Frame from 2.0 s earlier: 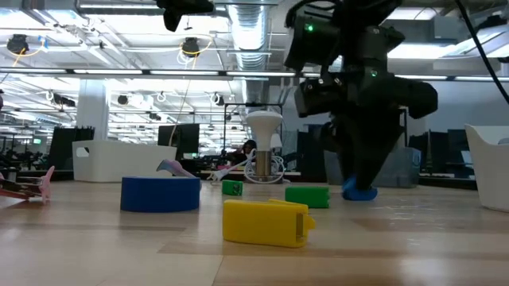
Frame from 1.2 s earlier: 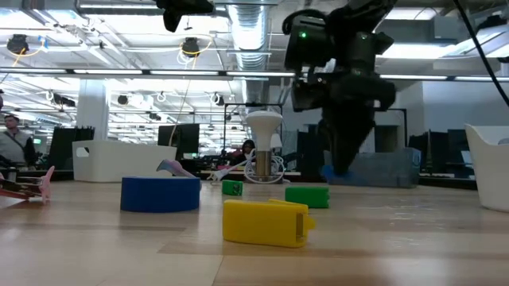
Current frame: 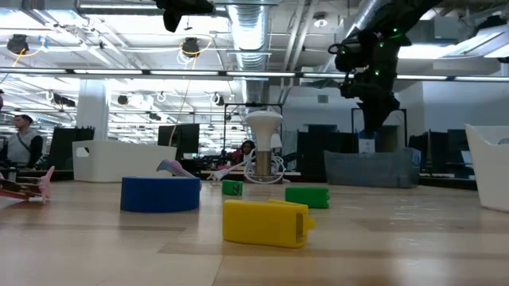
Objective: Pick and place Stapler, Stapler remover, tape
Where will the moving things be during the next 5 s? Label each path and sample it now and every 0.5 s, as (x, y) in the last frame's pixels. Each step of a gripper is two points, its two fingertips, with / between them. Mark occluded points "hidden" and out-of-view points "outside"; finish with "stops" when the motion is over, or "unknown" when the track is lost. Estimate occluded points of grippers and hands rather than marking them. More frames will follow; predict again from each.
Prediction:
small blue stapler: (367, 135) (379, 139) hidden hidden hidden hidden hidden hidden hidden hidden hidden
robot's right gripper: (368, 138)/(370, 138) (377, 141)/(379, 142) (382, 166)/(384, 166) (384, 179)/(386, 179) (383, 179)/(387, 178) (390, 178)/(393, 173) (390, 170)/(392, 160) (385, 167)/(388, 159) (382, 164)/(383, 159) (368, 145)/(370, 143) (329, 78)/(331, 84)

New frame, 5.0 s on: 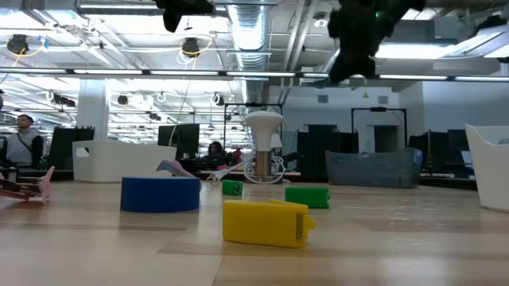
lilac staple remover: (178, 175) (178, 175) (178, 175) (178, 175) (178, 175) (178, 175) (178, 175) (178, 175) (178, 175) (178, 166) (179, 158)
robot's left gripper: (212, 11)/(212, 11) (212, 11)/(212, 11) (212, 12)/(212, 12) (215, 10)/(215, 10) (238, 45)/(239, 45) (222, 96)/(222, 96) (209, 137)/(214, 132) (172, 157)/(178, 151) (186, 176)/(194, 171) (180, 194)/(186, 192) (183, 190)/(184, 189)
robot's right gripper: (329, 78)/(331, 84) (309, 37)/(311, 47) (293, 18)/(295, 28) (303, 33)/(306, 41) (337, 1)/(338, 10) (361, 8)/(362, 15) (364, 16)/(365, 23) stops

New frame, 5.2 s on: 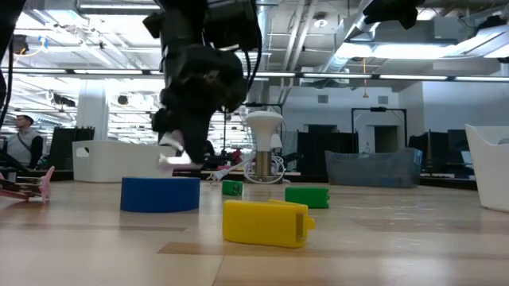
lilac staple remover: (179, 154) (175, 118) (168, 93) (149, 110) hidden hidden hidden hidden hidden hidden hidden
robot's left gripper: (196, 163)/(197, 162) (204, 106)/(205, 106) (178, 96)/(179, 96) (157, 111)/(158, 111) (136, 144)/(137, 144) (130, 158)/(131, 158) (133, 157)/(139, 157) (140, 146)/(145, 145) (143, 119)/(143, 118) (137, 106)/(137, 106) (134, 94)/(134, 94)

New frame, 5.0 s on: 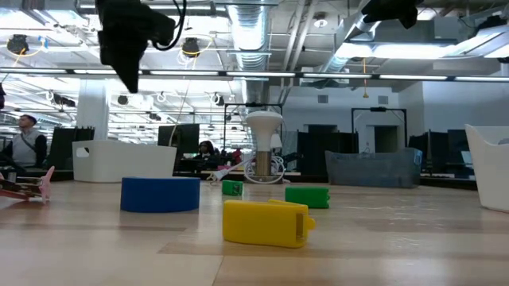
pink star staple remover: (24, 188) (24, 188) (24, 188) (24, 188) (24, 188) (24, 188) (24, 188) (24, 188) (25, 188) (30, 187) (44, 187)
robot's left gripper: (134, 94)/(134, 94) (94, 90)/(94, 89) (103, 92)/(103, 92) (57, 49)/(57, 49) outside (43, 50)/(43, 50) (27, 112)/(27, 112) (54, 157)/(54, 157) (37, 158)/(40, 156) (37, 183)/(47, 179) (31, 186)/(41, 182)
robot's right gripper: (362, 14)/(363, 20) (362, 14)/(363, 20) (363, 16)/(364, 22) (367, 24)/(369, 30) (367, 24)/(369, 30) (367, 24)/(369, 30) (367, 24)/(368, 30) (366, 23)/(368, 30) (364, 20)/(366, 27) (361, 16)/(363, 22) (360, 14)/(362, 20)

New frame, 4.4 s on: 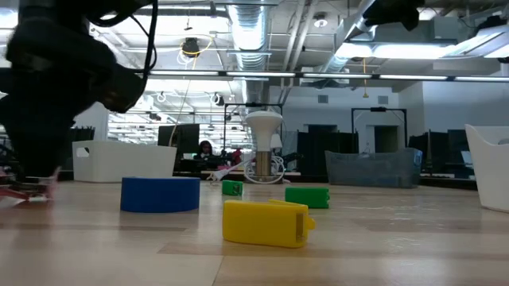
pink star staple remover: (28, 188) (41, 187) (54, 186) (59, 186) (72, 186) (95, 186) (94, 181) (96, 182) (98, 183) stops
robot's left gripper: (33, 182)/(42, 176) (32, 186)/(41, 182) (53, 181)/(67, 177) (34, 179)/(47, 175) (52, 182)/(63, 181) (73, 183)/(86, 180) (89, 180)/(90, 180) (106, 177)/(106, 177) (107, 127)/(107, 127) (79, 145)/(82, 143) (78, 166)/(93, 158)

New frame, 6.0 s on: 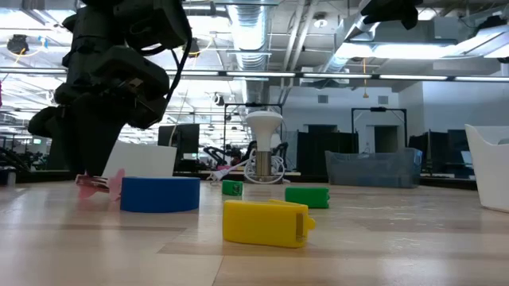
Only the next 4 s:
pink star staple remover: (100, 184) (100, 184) (117, 169) (148, 125) (154, 106) (140, 113) (134, 137) hidden hidden
robot's left gripper: (80, 181)/(91, 176) (87, 178)/(88, 177) (108, 162)/(108, 162) (137, 121)/(137, 121) (145, 105)/(145, 105) (131, 111)/(131, 111) (126, 135)/(126, 135) (124, 158)/(124, 158) (126, 157)/(129, 157)

